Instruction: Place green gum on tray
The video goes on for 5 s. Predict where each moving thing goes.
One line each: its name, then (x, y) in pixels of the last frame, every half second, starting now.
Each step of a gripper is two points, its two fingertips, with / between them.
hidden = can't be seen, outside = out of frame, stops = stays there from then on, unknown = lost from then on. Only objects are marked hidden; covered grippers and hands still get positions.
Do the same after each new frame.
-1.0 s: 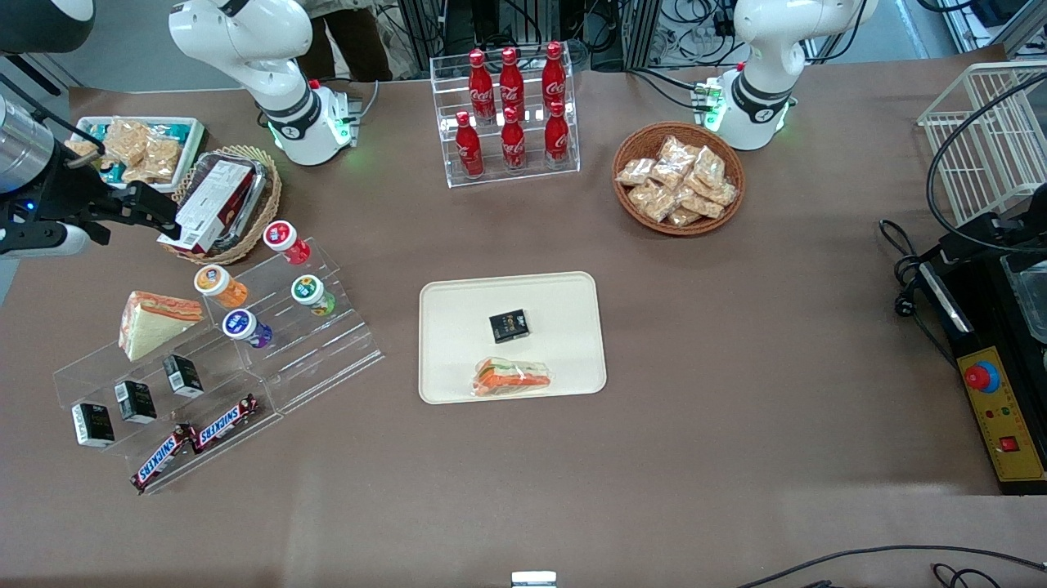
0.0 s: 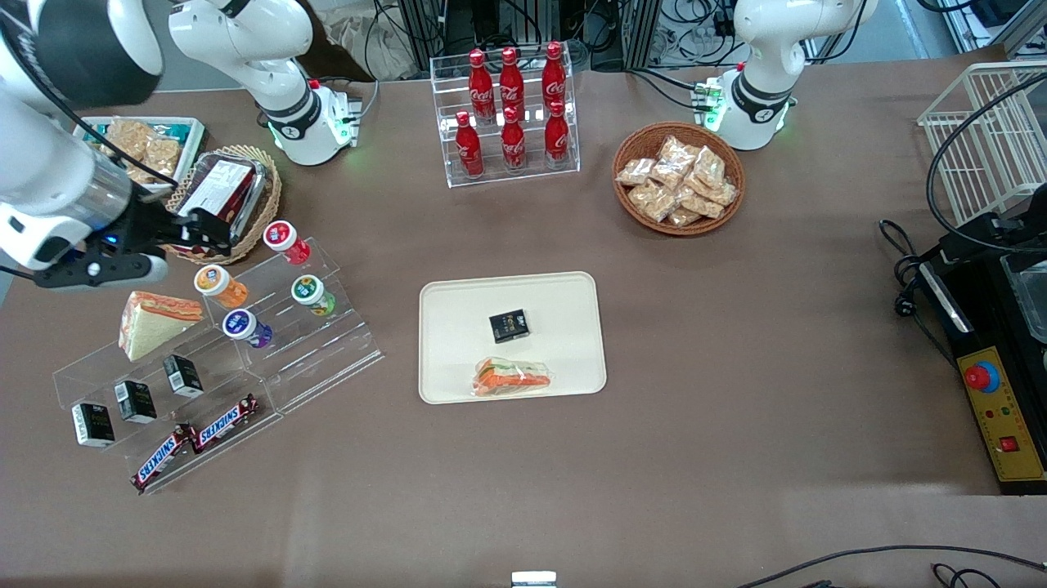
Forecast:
green gum bottle: (312, 294) (312, 294) (312, 294) (312, 294) (314, 294) (318, 291) (301, 268) (285, 246) (339, 203) (404, 245) (429, 274)
gripper: (169, 259)/(229, 251) (225, 284)/(278, 276) (270, 300)/(317, 292) (283, 297)/(328, 289) (300, 295)/(332, 289) (303, 295)/(331, 290) (296, 293)/(325, 288) (252, 246)/(288, 242) (304, 182)/(342, 180) (388, 233)/(422, 236) (426, 285)/(453, 290)

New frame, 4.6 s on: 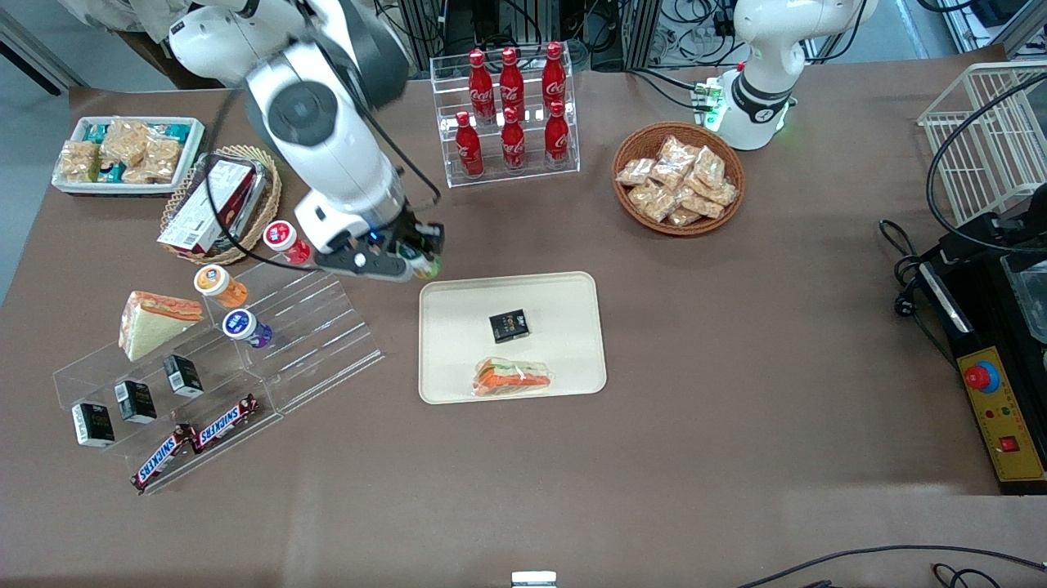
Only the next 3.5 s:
green gum bottle: (419, 261) (432, 278) (446, 295) stops
gripper: (401, 253)/(433, 257) (431, 291)/(458, 295) (434, 297)/(459, 302) (425, 294)/(465, 302) (425, 291)/(466, 299) (421, 251)/(472, 257) (348, 217)/(409, 221) (160, 243)/(226, 242)

